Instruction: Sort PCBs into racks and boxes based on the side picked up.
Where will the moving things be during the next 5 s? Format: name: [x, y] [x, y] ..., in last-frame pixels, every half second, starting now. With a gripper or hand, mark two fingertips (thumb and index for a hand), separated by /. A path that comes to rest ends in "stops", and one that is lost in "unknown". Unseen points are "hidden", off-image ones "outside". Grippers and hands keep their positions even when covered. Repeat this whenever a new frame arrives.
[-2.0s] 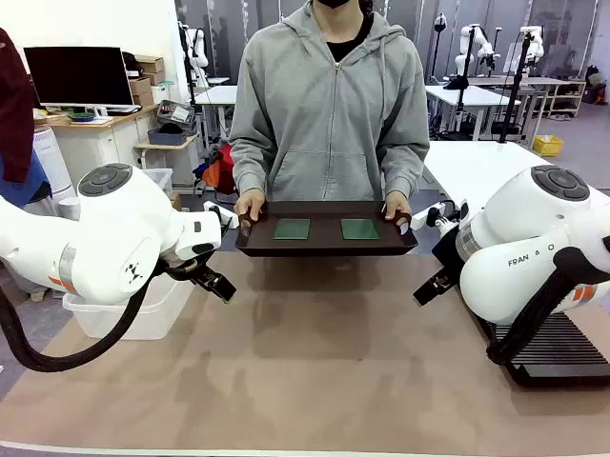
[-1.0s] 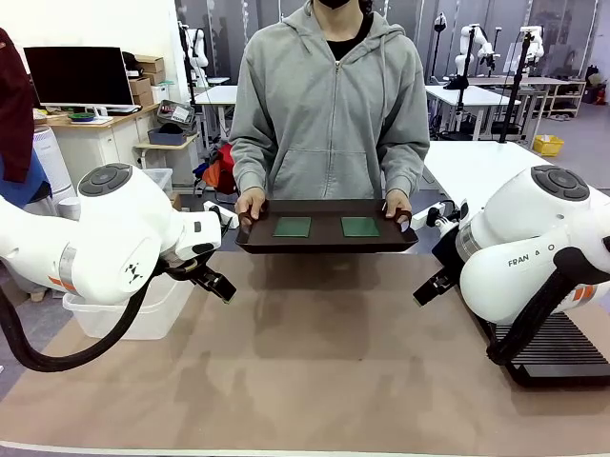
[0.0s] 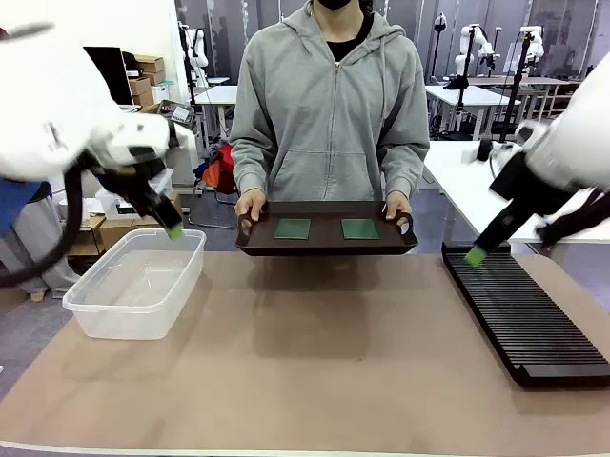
robot's left gripper: [178, 241]/[150, 220] [137, 134]/[109, 119] [142, 139]/[114, 124] [124, 123]/[96, 110] [88, 56]/[64, 52] [57, 11]/[31, 11] [54, 8]/[26, 7] outside outside outside outside
robot's right gripper: [492, 245]/[469, 264] [546, 160]/[531, 176] [542, 168]/[526, 185] [564, 144]/[549, 160] outside outside outside outside outside outside outside

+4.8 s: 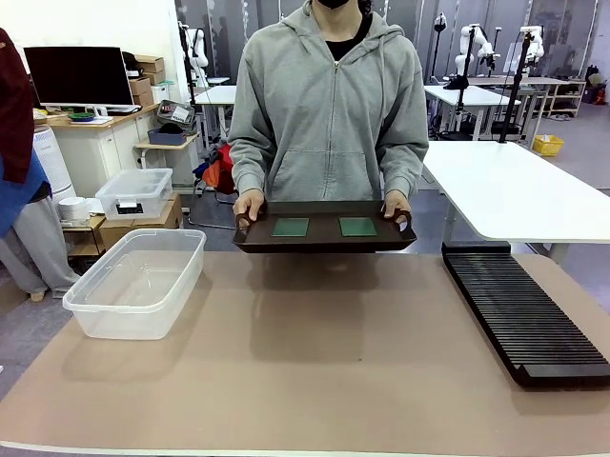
dark brown tray: [324, 227] [325, 227] [325, 227] [325, 226] [325, 224] [323, 221] [323, 216] [324, 213] [326, 211] [324, 211] [319, 211]
green circuit board with pins: [291, 227] [291, 227] [291, 227] [291, 226] [290, 224] [288, 218] [281, 207] [249, 192] [218, 178] [207, 180] [204, 183]
green circuit board: [357, 227] [358, 227] [359, 227] [359, 226] [357, 223] [355, 219] [355, 215] [358, 212] [360, 209] [358, 208] [353, 208]
hand on the left: [253, 219]/[243, 224] [253, 219]/[244, 224] [253, 218]/[245, 224] [253, 217]/[244, 222] [262, 206]/[245, 211] [281, 199]/[254, 203] [291, 203]/[264, 205] [257, 187]/[233, 190] [223, 171]/[201, 175] [210, 172]/[189, 177] [207, 175]/[186, 180]
hand on the right: [387, 217]/[400, 221] [387, 217]/[401, 221] [387, 217]/[401, 221] [386, 218]/[401, 221] [385, 214]/[399, 218] [384, 209]/[398, 214] [384, 206]/[398, 210] [386, 202]/[401, 205] [388, 198]/[404, 201] [384, 197]/[401, 200] [381, 196]/[396, 199]

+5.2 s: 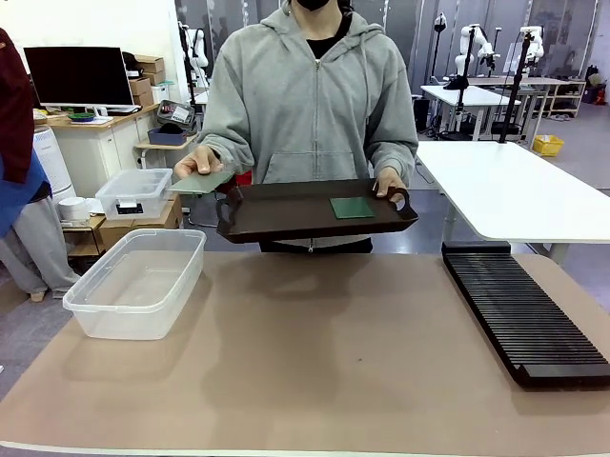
green circuit board with pins: [201, 182] [217, 182] [224, 184] [224, 185] [225, 186] [226, 188] [226, 189] [227, 189] [226, 189] [220, 189] [220, 189]
hand on the left: [205, 173]/[185, 178] [223, 172]/[200, 178] [231, 175]/[208, 180] [232, 175]/[208, 179] [232, 175]/[209, 180] [232, 176]/[209, 181] [232, 177]/[209, 181] [233, 177]/[210, 181] [233, 177]/[209, 181] [228, 177]/[205, 180] [226, 177]/[204, 180]
robot's left gripper: outside outside [33, 26]/[22, 47] [76, 64]/[62, 104] [129, 108]/[114, 151] [130, 104]/[115, 147] [165, 128]/[158, 174] [190, 151]/[188, 196] [204, 176]/[199, 216] [217, 169]/[213, 209] [223, 181]/[222, 193]

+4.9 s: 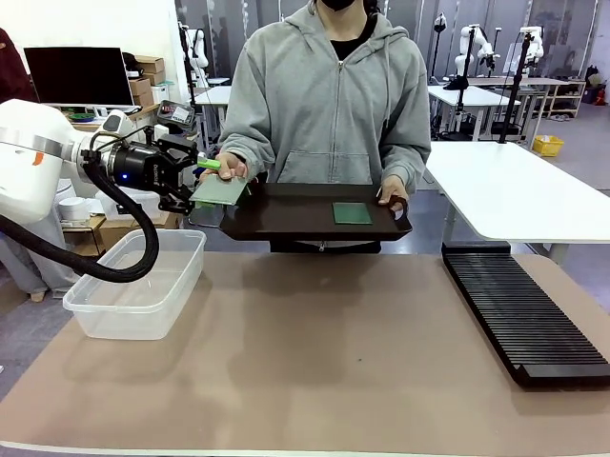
dark brown tray: [315, 212] [315, 212] [317, 212] [316, 211] [314, 210] [312, 210] [319, 209] [325, 212] [330, 212] [333, 208] [336, 206]
green circuit board: [352, 212] [352, 212] [353, 212] [352, 212] [351, 211] [349, 211] [355, 208] [358, 208] [364, 209] [367, 208] [370, 205]
hand on the left: [226, 177]/[203, 180] [227, 175]/[207, 179] [228, 171]/[207, 175] [227, 171]/[207, 175] [227, 171]/[207, 175] [228, 171]/[207, 175] [228, 171]/[208, 177] [207, 136]/[212, 215] [206, 140]/[207, 217] [255, 197]/[246, 206] [256, 196]/[250, 203]
hand on the right: [381, 203]/[396, 207] [381, 203]/[396, 207] [382, 202]/[397, 206] [382, 201]/[397, 205] [380, 201]/[395, 205] [378, 201]/[394, 205] [382, 198]/[397, 202] [383, 195]/[399, 198] [391, 197]/[407, 200] [396, 198]/[411, 201] [398, 194]/[415, 197]

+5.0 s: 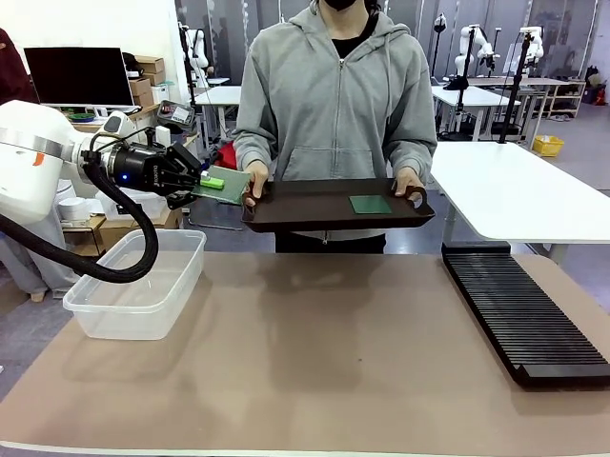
green circuit board with pins: [221, 185] [181, 193] [147, 209] [149, 248] [154, 268] [155, 274] [155, 280] [155, 294] [155, 302] stops
robot's left gripper: [223, 188]/[223, 189] [190, 191]/[189, 192] [144, 214]/[144, 214] [147, 254]/[146, 255] [154, 274]/[153, 275] [154, 280]/[153, 280] [156, 282]/[153, 283] [162, 279]/[145, 283] [162, 258]/[134, 265] [161, 251]/[132, 259] [161, 252]/[133, 260]

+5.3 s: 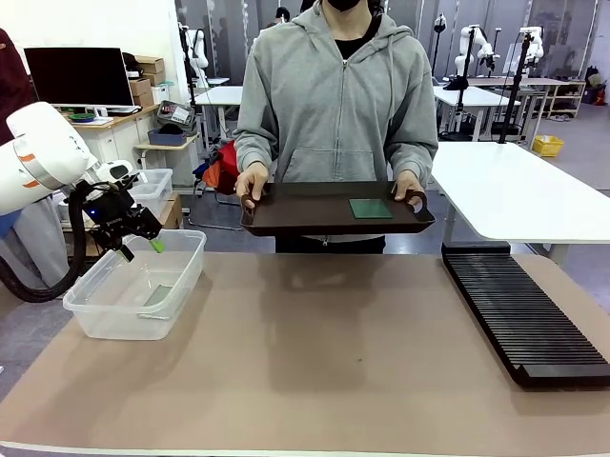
green circuit board: [370, 208] [370, 210] [371, 210] [370, 210] [369, 210] [368, 211] [364, 211] [361, 209] [362, 201] [358, 184] [354, 167]
hand on the left: [255, 199]/[249, 206] [256, 199]/[249, 206] [256, 200]/[250, 207] [256, 200]/[249, 206] [255, 200]/[248, 206] [254, 200]/[248, 206] [291, 189]/[274, 203] [352, 182]/[325, 202] [354, 191]/[337, 202] [345, 178]/[335, 186] [335, 166]/[333, 171]
hand on the right: [397, 199]/[414, 202] [397, 200]/[413, 203] [397, 201]/[414, 204] [397, 201]/[413, 204] [396, 201]/[412, 204] [395, 201]/[411, 204] [392, 200]/[407, 204] [386, 198]/[402, 201] [386, 196]/[402, 199] [389, 197]/[405, 200] [393, 197]/[408, 201]
robot's left gripper: [161, 252]/[133, 260] [134, 217]/[106, 224] [88, 130]/[59, 134] [61, 62]/[29, 67] [45, 24]/[15, 32] [42, 23]/[16, 32] [34, 14]/[9, 23] [35, 15]/[11, 24] [33, 5]/[9, 13] outside outside

